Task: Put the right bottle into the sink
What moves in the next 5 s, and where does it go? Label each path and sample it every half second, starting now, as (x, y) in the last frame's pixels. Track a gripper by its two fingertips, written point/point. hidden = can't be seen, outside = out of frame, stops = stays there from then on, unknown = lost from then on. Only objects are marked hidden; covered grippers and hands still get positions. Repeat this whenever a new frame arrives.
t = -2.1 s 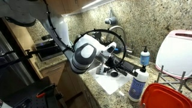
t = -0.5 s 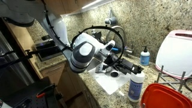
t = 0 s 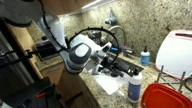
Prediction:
gripper: (132, 75)/(123, 76) (125, 78)/(117, 79) (117, 81)/(111, 79) (123, 65)/(118, 63) (124, 50)/(119, 47) (121, 43)/(116, 39) (120, 45)/(116, 41) (118, 42)/(113, 38) (113, 38)/(110, 33) stops

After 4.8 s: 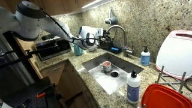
gripper: (113, 39)/(110, 34) (113, 39)/(110, 34) (113, 39)/(110, 34) (113, 41)/(110, 36) (113, 49)/(110, 44) (111, 57)/(110, 51) (111, 60)/(111, 54) (111, 60)/(111, 54) (111, 60)/(111, 54) (112, 61)/(111, 54) (115, 63)/(115, 56)

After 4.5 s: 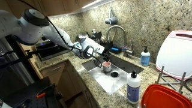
white soap bottle with purple label: (133, 87) (133, 87) (133, 87) (133, 87) (133, 87) (133, 87) (133, 87) (133, 87) (135, 89) (136, 90) (138, 89)
gripper: (112, 61)/(111, 54) (115, 63)/(115, 57) (116, 66)/(116, 59) (117, 72)/(119, 64) (121, 72)/(123, 63) (118, 74)/(120, 64) (117, 83)/(121, 72) (117, 92)/(123, 80) (123, 98)/(130, 84) (128, 101)/(136, 87) (131, 101)/(138, 87)

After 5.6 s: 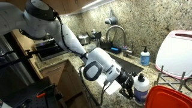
white soap bottle with purple label: (141, 90) (139, 84) (131, 72) (126, 63) (125, 60) (121, 58) (121, 63) (119, 63) (119, 63) (117, 66) (117, 69)
gripper: (139, 101)/(144, 89) (139, 97)/(143, 87) (131, 79)/(133, 72) (126, 70)/(127, 64) (124, 66)/(125, 60) (119, 62)/(121, 58) (118, 68)/(119, 63) (115, 66)/(116, 61) (114, 65)/(116, 59) (111, 65)/(113, 60) (110, 65)/(111, 60)

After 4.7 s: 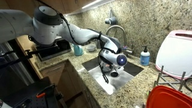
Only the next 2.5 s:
white soap bottle with purple label: (116, 67) (117, 70) (118, 73) (118, 76) stops
gripper: (110, 65)/(112, 60) (108, 64)/(110, 59) (112, 65)/(115, 57) (115, 66)/(116, 58) (118, 68)/(119, 59) (121, 75)/(123, 65)

